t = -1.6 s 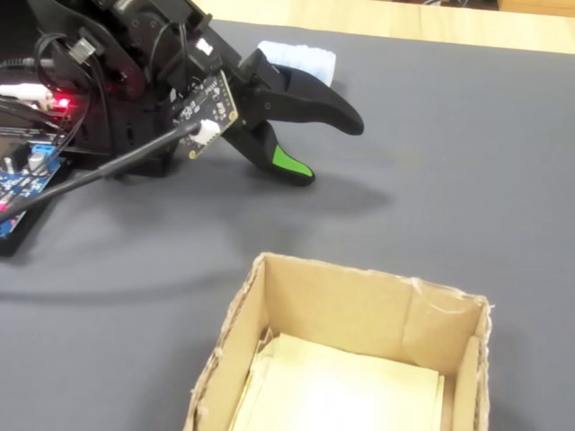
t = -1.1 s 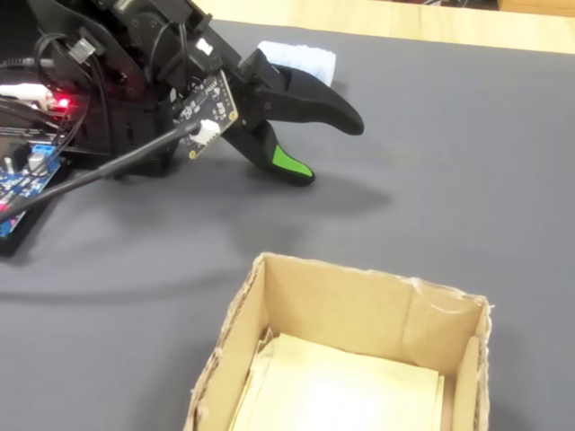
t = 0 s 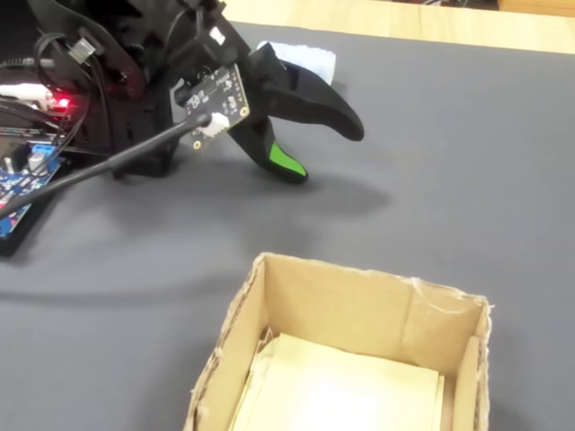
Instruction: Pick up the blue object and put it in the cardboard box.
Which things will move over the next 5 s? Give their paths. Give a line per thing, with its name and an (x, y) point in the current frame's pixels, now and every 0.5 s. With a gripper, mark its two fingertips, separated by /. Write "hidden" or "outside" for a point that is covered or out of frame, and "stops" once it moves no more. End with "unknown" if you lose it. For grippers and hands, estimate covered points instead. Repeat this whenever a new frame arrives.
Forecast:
light blue thread spool: (295, 67) (295, 67) (295, 67) (295, 67) (294, 67) (296, 64) (320, 55) (373, 38) (400, 69) (394, 138) (384, 207)
gripper: (343, 150)/(303, 171) (323, 144)/(280, 158) (338, 73)/(301, 103) outside/(312, 15) (322, 21)/(313, 51) (322, 49)/(317, 67) (353, 25)/(347, 43) (413, 20)/(397, 42) (447, 46)/(426, 68) (422, 116)/(408, 138) (362, 252)/(350, 255)

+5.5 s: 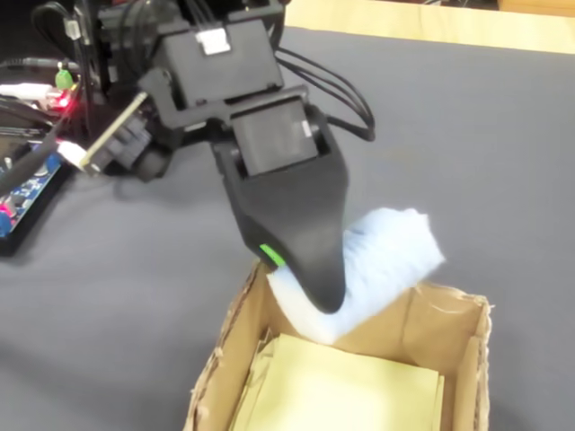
light blue thread spool: (357, 274) (330, 398) (331, 401) stops
gripper: (333, 316)/(317, 308) (354, 295)/(328, 292) (437, 154)/(390, 182) (468, 42)/(420, 94) (421, 71)/(380, 110) (371, 122)/(336, 152) (352, 138)/(317, 164) (348, 138)/(313, 164) (345, 145)/(310, 169) stops

